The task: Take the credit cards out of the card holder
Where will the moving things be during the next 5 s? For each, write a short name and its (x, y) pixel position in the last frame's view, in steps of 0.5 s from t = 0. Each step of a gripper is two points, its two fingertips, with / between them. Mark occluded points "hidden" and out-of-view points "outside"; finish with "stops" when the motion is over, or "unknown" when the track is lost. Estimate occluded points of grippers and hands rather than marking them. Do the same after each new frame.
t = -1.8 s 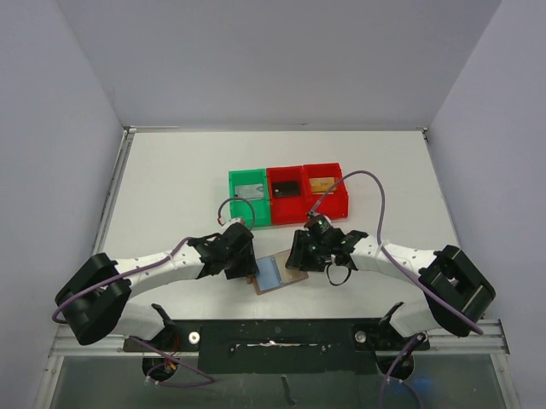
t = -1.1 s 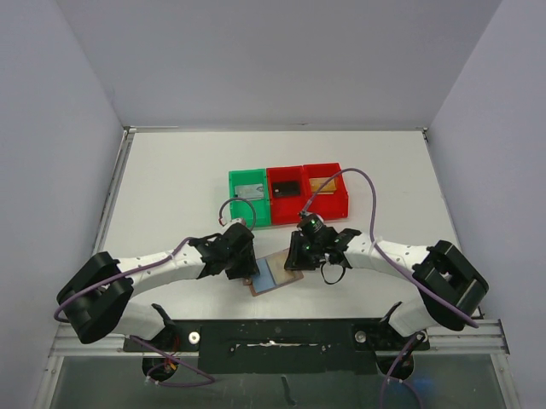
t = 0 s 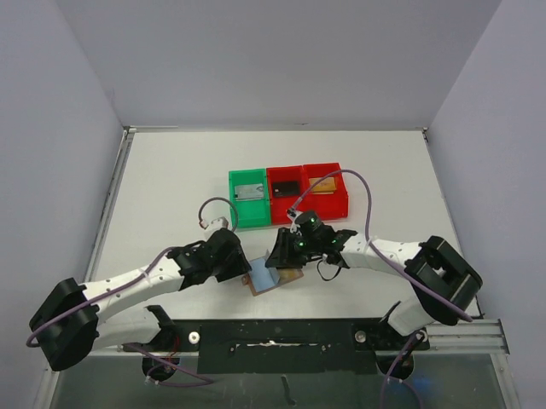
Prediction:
gold card with black stripe: (271, 268) (263, 277) (264, 275) (264, 275) (264, 275) (264, 275) (264, 274) (267, 270) (270, 269) (271, 270) (276, 270)
robot's left gripper: (240, 272)/(250, 268) (227, 277)/(240, 268) (259, 287)/(271, 281) (260, 275)/(269, 268) (247, 279)/(256, 271) (247, 278)/(256, 272) (248, 276)/(255, 272) (252, 272)/(255, 271) stops
robot's right gripper: (266, 266)/(272, 267) (251, 267)/(262, 268) (278, 246)/(286, 248) (281, 250)/(288, 251) (273, 261)/(279, 261) (271, 276)/(277, 276) (271, 270)/(277, 270) (271, 268)/(273, 269) (276, 265)/(276, 265) (279, 267)/(279, 267) (283, 268)/(283, 268)

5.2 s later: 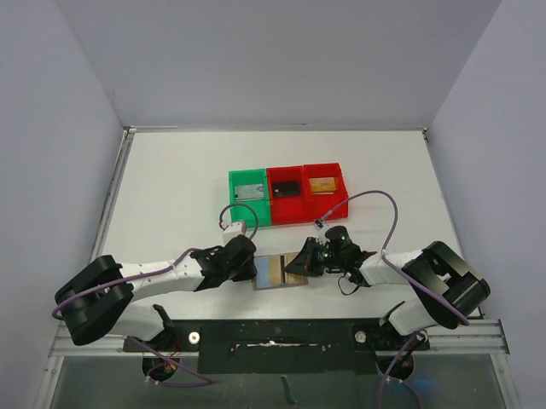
gold card with black stripe: (277, 270) (278, 270) (270, 270) (270, 270) (270, 271) (271, 271) (273, 270) (273, 270) (278, 268) (281, 268) (296, 253)
robot's left gripper: (253, 272)/(256, 272) (253, 272)/(265, 270) (253, 274)/(266, 272) (255, 271)/(271, 268) (266, 270)/(274, 268) (263, 269)/(270, 267) (264, 269)/(270, 267) stops

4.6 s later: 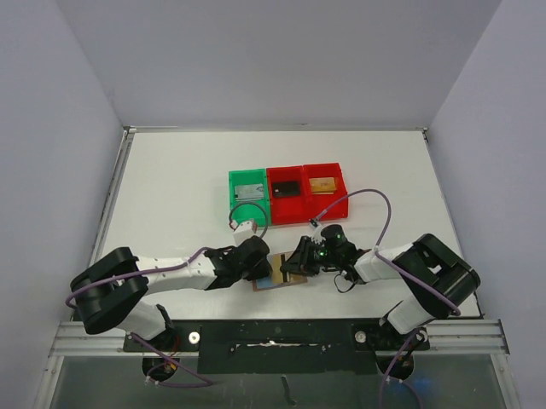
gold card with black stripe: (281, 268) (298, 251) (315, 233) (342, 212) (342, 198) (328, 189) (322, 191) (317, 194) (318, 192) (328, 178) (330, 169)
robot's left gripper: (267, 270)/(271, 270) (266, 272)/(269, 272) (255, 271)/(269, 269) (233, 239)/(255, 234) (186, 238)/(209, 230) (183, 237)/(206, 230) (181, 229)/(204, 223) (175, 226)/(199, 220) (175, 227)/(198, 221) (173, 226)/(197, 220) (170, 223)/(194, 217)
robot's right gripper: (280, 269)/(282, 270) (286, 264)/(286, 264) (312, 244)/(312, 244) (343, 211)/(343, 211) (346, 198)/(346, 198) (327, 190)/(327, 190) (321, 194)/(321, 194) (314, 199)/(314, 199) (317, 195)/(317, 195) (329, 186)/(329, 186) (334, 171)/(334, 171)

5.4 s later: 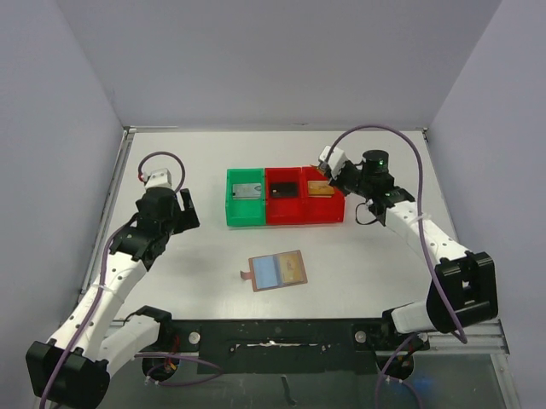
gold card with black stripe: (320, 170) (315, 186) (315, 189) hidden hidden hidden hidden hidden hidden hidden (320, 186)
robot's left gripper: (169, 220)/(193, 214) (169, 219)/(193, 213) (169, 219)/(193, 213) (169, 219)/(193, 213) (167, 219)/(192, 213) (168, 220)/(192, 214) (170, 221)/(194, 215) (171, 221)/(195, 216) (174, 222)/(197, 217) (177, 217)/(201, 211) (242, 236)/(256, 229)
robot's right gripper: (326, 175)/(326, 175) (322, 190)/(322, 190) (326, 188)/(326, 188) (323, 181)/(323, 181) (322, 183)/(323, 181) (322, 188)/(323, 179) (321, 188)/(323, 176) (321, 191)/(324, 178) (318, 172)/(327, 158) (319, 180)/(342, 175) (313, 212)/(332, 217)

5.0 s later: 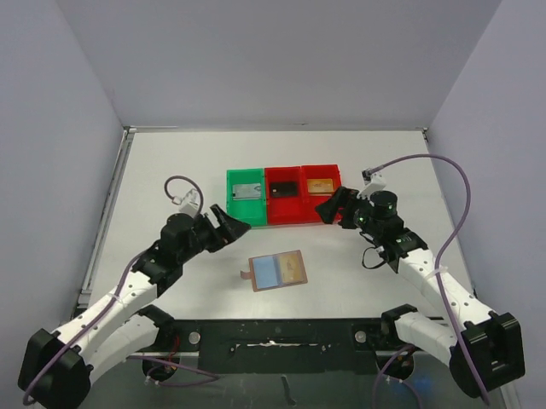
robot's left gripper: (235, 234)/(249, 225) (261, 248)/(272, 243) (259, 259)/(269, 254) (265, 264)/(274, 260) (274, 267)/(281, 264) (279, 271)/(283, 269) (281, 270)/(283, 269) (281, 270)/(281, 270) (280, 268)/(280, 268) stops
robot's right gripper: (316, 207)/(336, 211) (295, 245)/(305, 247) (296, 258)/(299, 259) (295, 263)/(297, 263) stops

